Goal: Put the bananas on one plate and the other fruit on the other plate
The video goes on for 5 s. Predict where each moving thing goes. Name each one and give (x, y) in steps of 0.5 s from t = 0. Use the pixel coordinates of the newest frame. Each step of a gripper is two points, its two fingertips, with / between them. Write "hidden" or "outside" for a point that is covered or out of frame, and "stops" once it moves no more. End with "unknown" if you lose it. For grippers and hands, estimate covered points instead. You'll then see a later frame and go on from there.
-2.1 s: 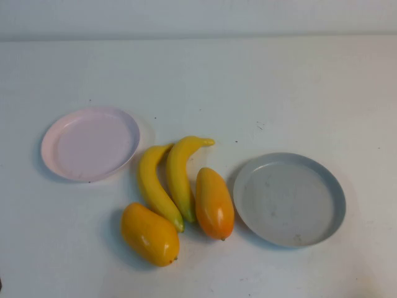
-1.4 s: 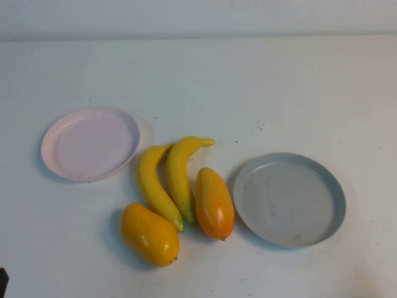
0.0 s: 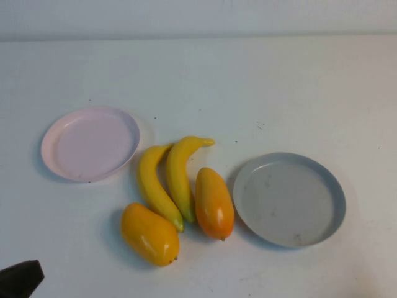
yellow-orange mango: (150, 234) (150, 234) (150, 234) (150, 234) (150, 234) (150, 234) (148, 234) (140, 232) (131, 227) (98, 161) (75, 123)
robot's left gripper: (32, 270)/(32, 270) (63, 241)/(63, 241) (129, 243)/(129, 243) (181, 244)/(181, 244) (164, 226)/(179, 235) (134, 233)/(181, 230) (118, 237)/(164, 230) (118, 238)/(162, 236) (114, 233)/(150, 237) (91, 167)/(128, 172) (55, 128)/(87, 134)

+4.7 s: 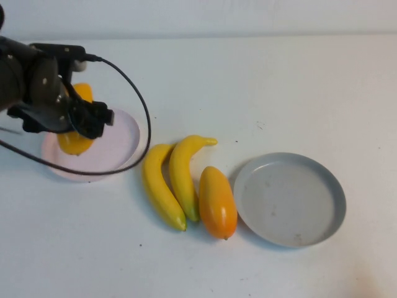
yellow-orange mango: (77, 119) (74, 125) (70, 132) (69, 133) (69, 133) (69, 133) (69, 133) (69, 133) (69, 133) (68, 133) (66, 133)
orange mango with reddish tip: (218, 203) (218, 203) (218, 203) (218, 203) (218, 203) (218, 203) (215, 204) (215, 200) (185, 168) (130, 127) (111, 134)
robot's left gripper: (60, 127)/(95, 130) (59, 135)/(89, 143) (51, 113)/(88, 123) (150, 144)/(190, 158) (184, 179)/(224, 191) (198, 188)/(237, 198) (202, 191)/(238, 200) (205, 192)/(232, 201) (198, 143)/(227, 154) (100, 122)/(127, 127) (87, 127)/(122, 136)

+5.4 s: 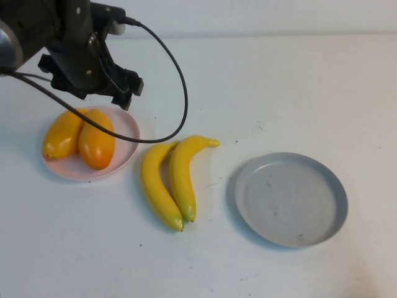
robot's left gripper: (88, 94)/(123, 103) (84, 146)/(85, 146) (45, 210)/(45, 210) (25, 208)/(26, 208) outside outside outside stops

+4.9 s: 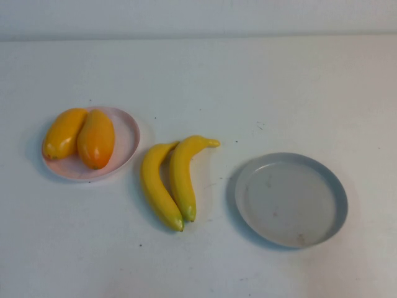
yellow banana: (184, 173) (184, 173) (184, 173) (184, 173) (184, 173) (195, 164) (232, 155) (313, 190) (306, 201) stops
yellow banana: (158, 185) (158, 185) (158, 185) (158, 185) (158, 185) (158, 185) (158, 185) (158, 185) (158, 185) (158, 185) (172, 177)
robot's right gripper: outside outside (351, 254)/(351, 254) (208, 193)/(223, 188) (170, 174)/(198, 170) (176, 179)/(194, 177) (214, 147)/(234, 144) (294, 197)/(314, 196) (287, 203)/(314, 203) (198, 174)/(223, 163) (147, 204)/(169, 190)

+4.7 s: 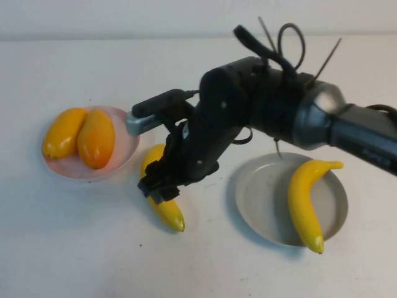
yellow banana: (158, 185) (181, 172) (205, 159) (245, 172) (267, 189) (268, 192) stops
robot's right gripper: (159, 194)/(182, 180) (152, 212)/(173, 198) (164, 191)/(182, 184) (249, 203)/(269, 201) (250, 206)/(277, 205) (276, 206)/(278, 206) (365, 273)/(366, 273) (388, 267)/(388, 267) outside outside outside

